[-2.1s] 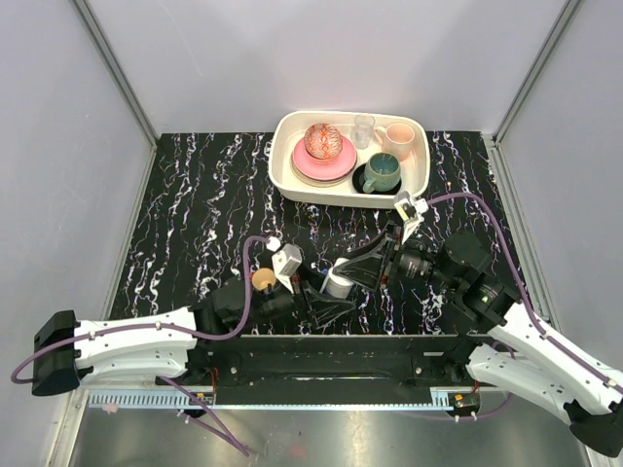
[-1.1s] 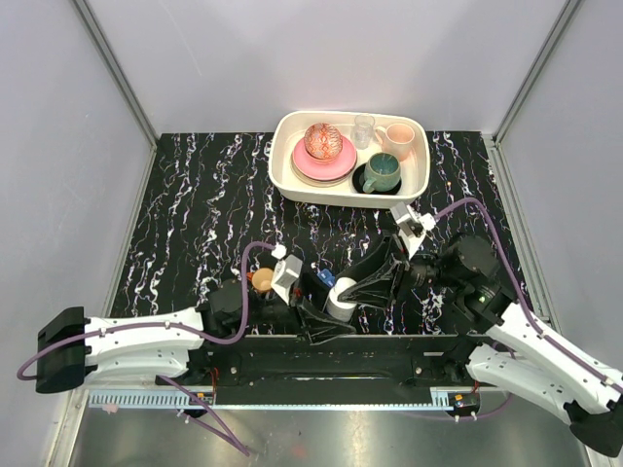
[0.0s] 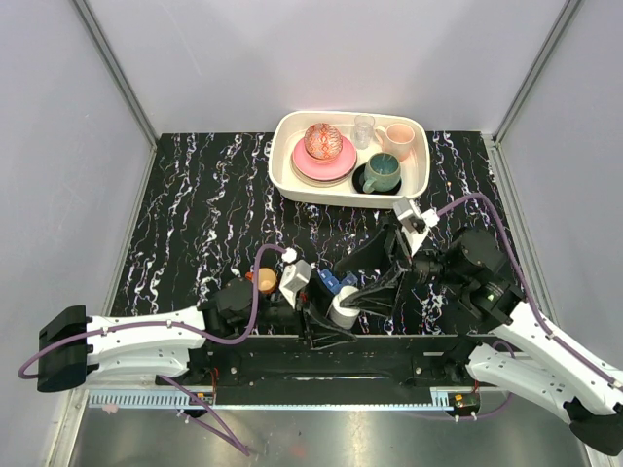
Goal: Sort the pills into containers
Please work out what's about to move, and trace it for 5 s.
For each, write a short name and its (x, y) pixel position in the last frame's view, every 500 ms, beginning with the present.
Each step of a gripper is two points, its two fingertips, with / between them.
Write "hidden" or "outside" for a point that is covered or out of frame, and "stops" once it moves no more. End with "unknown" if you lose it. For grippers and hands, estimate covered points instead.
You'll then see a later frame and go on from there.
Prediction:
white pill bottle: (344, 309) (338, 280) (335, 273) (335, 272) (336, 277) (338, 282) (339, 287) (338, 293) (338, 289) (343, 291) (345, 290)
white bottle cap: (349, 298) (340, 270) (337, 265) (337, 264) (341, 265) (346, 267) (351, 266) (354, 256) (354, 266) (357, 266) (360, 265)
left gripper: (356, 338)/(332, 295) (356, 300)/(327, 274) (352, 290)/(325, 266) (352, 289)/(325, 265) (353, 297)/(326, 269) (354, 305)/(327, 274) (355, 312)/(328, 279) (351, 317)/(328, 285) (350, 312)/(327, 282) (353, 313)/(333, 283) (353, 312)/(334, 283)
right gripper: (341, 304)/(334, 268) (358, 273)/(326, 249) (354, 270)/(326, 249) (354, 269)/(326, 248) (350, 271)/(335, 251) (345, 274)/(344, 254) (342, 274)/(353, 255) (345, 264)/(357, 248) (345, 272)/(359, 257) (348, 272)/(362, 258) (351, 271)/(365, 257)

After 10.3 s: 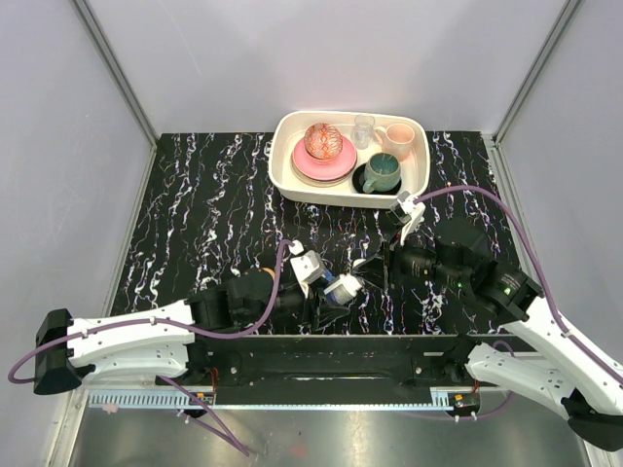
white pill bottle: (341, 290) (339, 291) (338, 290) (332, 289) (324, 290) (319, 288) (319, 285) (326, 289) (329, 287) hidden hidden
white bottle cap: (360, 267) (362, 267) (363, 268) (375, 261) (384, 261) (384, 267) (384, 268) (390, 267) stops
left gripper: (350, 310)/(330, 281) (349, 310)/(329, 280) (348, 310)/(328, 280) (342, 309)/(323, 280) (331, 310)/(316, 280) (324, 307)/(313, 279) (321, 302)/(313, 276) (328, 306)/(321, 278) (330, 307)/(324, 278) (330, 308)/(327, 278) (332, 307)/(330, 278)
right gripper: (352, 271)/(366, 259) (353, 272)/(367, 260) (354, 273)/(369, 260) (366, 267)/(381, 253) (374, 267)/(390, 254) (375, 271)/(390, 259) (376, 271)/(391, 262) (380, 269)/(398, 261) stops

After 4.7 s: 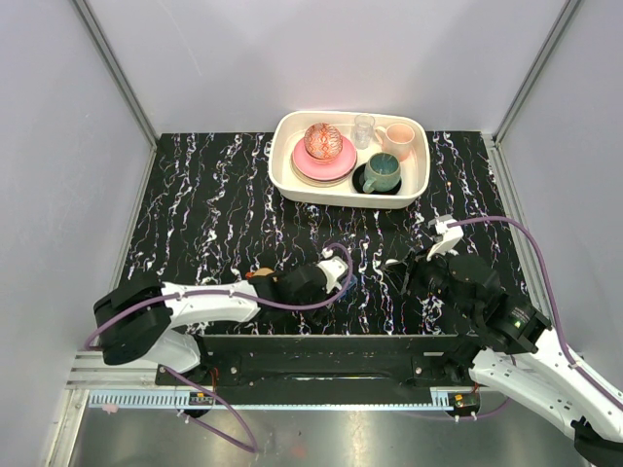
left gripper: (331, 307)/(329, 278) (332, 307)/(331, 278) (333, 306)/(332, 277) (335, 305)/(334, 275) (336, 304)/(335, 275) (336, 304)/(335, 275) (338, 302)/(336, 274) (340, 301)/(337, 273) (342, 299)/(338, 272) stops

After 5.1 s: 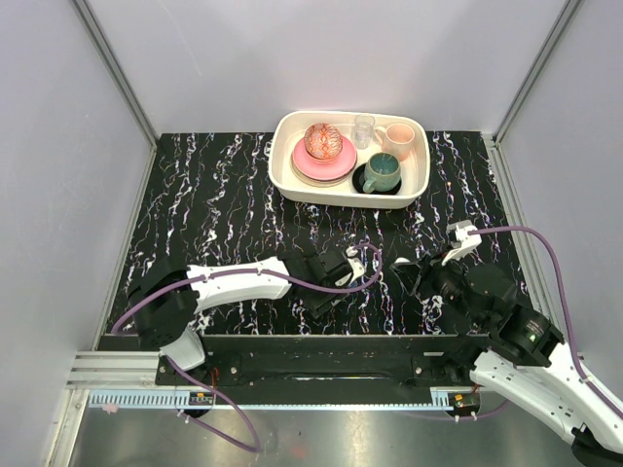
left gripper: (346, 297)/(339, 270) (347, 295)/(339, 268) (348, 295)/(339, 267) (349, 294)/(339, 266) (349, 292)/(339, 266) (350, 291)/(340, 265) (352, 290)/(340, 264) (354, 289)/(342, 263) (355, 288)/(343, 262) (353, 290)/(341, 263) (341, 295)/(333, 269)

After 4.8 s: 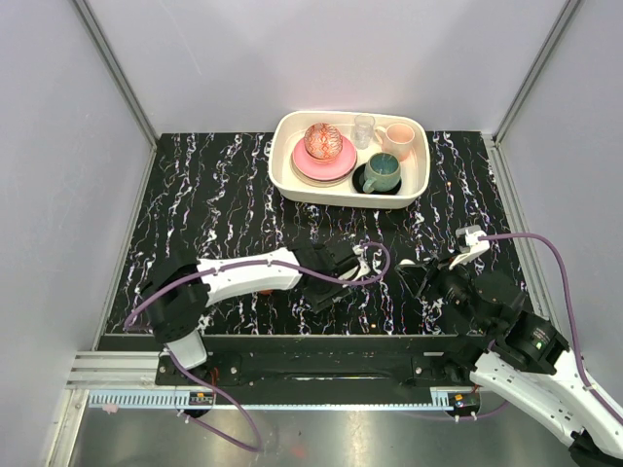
white pill bottle: hidden hidden (303, 232) (277, 219) (303, 248) (343, 263) (353, 263) (362, 262) (365, 263) (369, 268) (372, 272)
white bottle cap: (407, 267) (412, 266) (415, 262) (415, 261) (409, 242) (393, 230) (388, 234) (383, 239) (382, 243) (382, 250) (382, 258)
left gripper: (349, 292)/(339, 266) (328, 301)/(324, 273) (320, 248)/(290, 228) (302, 230)/(263, 214) (325, 263)/(290, 245) (361, 283)/(330, 256) (371, 283)/(341, 255) (380, 282)/(351, 253) (384, 283)/(355, 253) (387, 290)/(358, 257) (390, 297)/(360, 261)
right gripper: (396, 269)/(416, 262) (400, 268)/(421, 261) (403, 265)/(424, 257) (403, 264)/(424, 256) (397, 245)/(419, 238) (383, 233)/(402, 225) (378, 237)/(396, 229) (374, 242)/(391, 233) (373, 247)/(389, 237) (372, 256)/(387, 241) (371, 265)/(385, 246)

